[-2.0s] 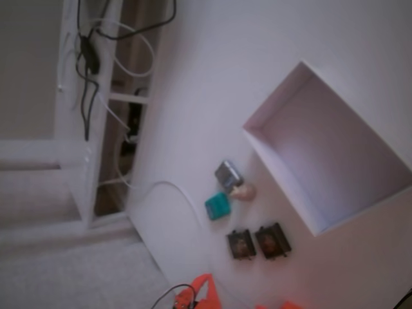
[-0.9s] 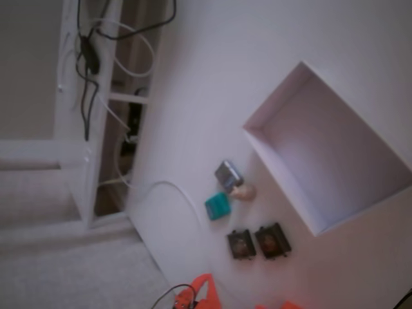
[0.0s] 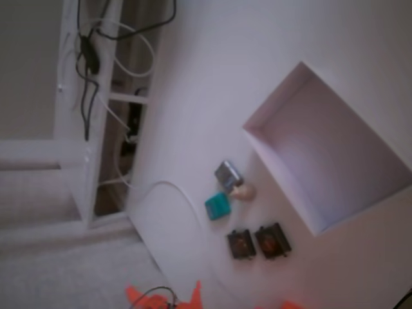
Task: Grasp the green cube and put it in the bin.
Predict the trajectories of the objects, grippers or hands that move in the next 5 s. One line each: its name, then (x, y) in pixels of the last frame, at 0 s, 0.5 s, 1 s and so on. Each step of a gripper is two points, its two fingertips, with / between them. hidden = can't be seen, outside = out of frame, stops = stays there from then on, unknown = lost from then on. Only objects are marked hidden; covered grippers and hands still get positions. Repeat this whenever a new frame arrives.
orange gripper: (128, 288)/(199, 281) (123, 228)/(197, 242) (127, 182)/(200, 214) (153, 176)/(218, 216) (177, 171)/(234, 217) (168, 173)/(228, 214) (166, 171)/(226, 210) (173, 171)/(225, 210) (188, 175)/(225, 210) (202, 182)/(225, 208) (210, 187)/(225, 208)

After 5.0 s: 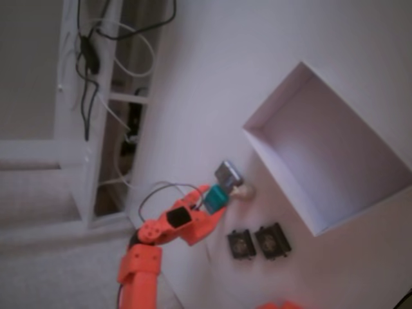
green cube: (216, 199) (217, 201) (217, 201) (217, 203) (218, 203) (218, 204) (216, 215) (213, 224) (213, 225) (214, 232) (216, 239)
orange gripper: (210, 187)/(225, 208) (212, 188)/(227, 209) (212, 188)/(227, 209) (213, 189)/(228, 210) (214, 189)/(229, 210) (215, 190)/(230, 211) (211, 189)/(223, 206) (206, 191)/(216, 205) (203, 200)/(214, 213) (195, 214)/(209, 227) (189, 225)/(207, 241)

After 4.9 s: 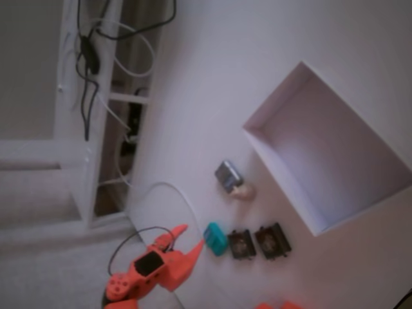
green cube: (216, 239) (216, 239) (215, 238) (213, 239) (212, 241) (214, 245) (217, 248) (206, 219) (195, 190) (245, 175) (279, 145)
orange gripper: (187, 225)/(203, 239) (194, 226)/(220, 248) (196, 221)/(224, 248) (204, 226)/(226, 248) (211, 230)/(227, 248) (217, 235)/(229, 249) (222, 240)/(230, 250) (212, 209)/(220, 219) (202, 178)/(210, 188) (252, 161)/(258, 176) (273, 121)/(286, 158)

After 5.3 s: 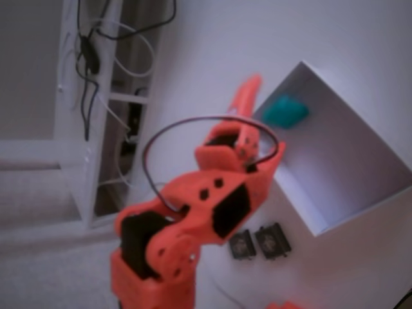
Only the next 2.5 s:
green cube: (285, 112) (288, 124) stops
orange gripper: (259, 76)/(285, 143) (186, 101)/(241, 171) (97, 220)/(171, 238) (103, 289)/(177, 282) (150, 282)/(192, 278) (197, 274)/(207, 273)

